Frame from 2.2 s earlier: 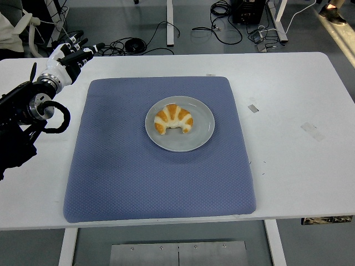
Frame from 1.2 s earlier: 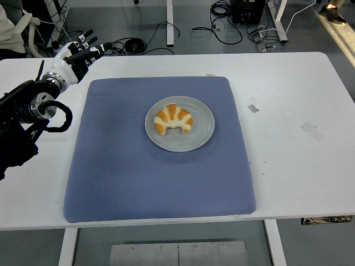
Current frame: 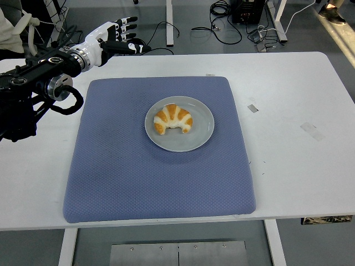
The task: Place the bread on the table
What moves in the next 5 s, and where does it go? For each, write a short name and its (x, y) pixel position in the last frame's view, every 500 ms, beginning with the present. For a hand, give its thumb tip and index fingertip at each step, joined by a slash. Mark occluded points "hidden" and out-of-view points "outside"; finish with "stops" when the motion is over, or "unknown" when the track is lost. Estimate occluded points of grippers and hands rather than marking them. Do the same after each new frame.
black and white five-fingered robot hand: (150, 49)/(136, 18) (160, 59)/(155, 25) (161, 62)/(158, 27) (165, 78)/(166, 43) (169, 101)/(177, 65) (166, 118)/(179, 84) (167, 126)/(181, 91) (168, 129)/(184, 95) (169, 132)/(184, 98) (168, 133)/(183, 100) (171, 127)/(183, 108)

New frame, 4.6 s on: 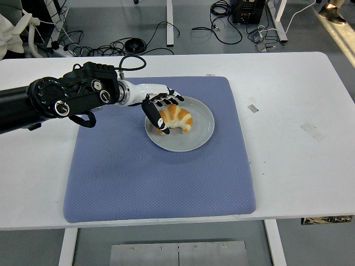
golden striped croissant: (174, 118) (171, 125) (170, 126) (167, 115) (142, 99) (119, 97) (113, 103) (108, 110) stops
black and white five-fingered robot hand: (169, 133)/(184, 100) (171, 126)/(183, 109) (171, 127)/(181, 115) (169, 116)/(178, 106) (143, 99)/(151, 89) (120, 96)/(128, 86) (114, 102)/(121, 92) (110, 109)/(116, 99) (109, 108)/(116, 99) (109, 108)/(116, 95) (109, 110)/(116, 90)

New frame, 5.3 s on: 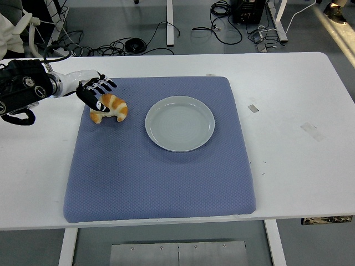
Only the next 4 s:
black and white five-fingered robot hand: (109, 111)/(116, 86) (108, 108)/(115, 74) (106, 95)/(106, 60) (100, 77)/(92, 42) (97, 64)/(83, 30) (99, 59)/(81, 29) (104, 63)/(83, 38) (113, 54)/(92, 34) (117, 49)/(95, 36)

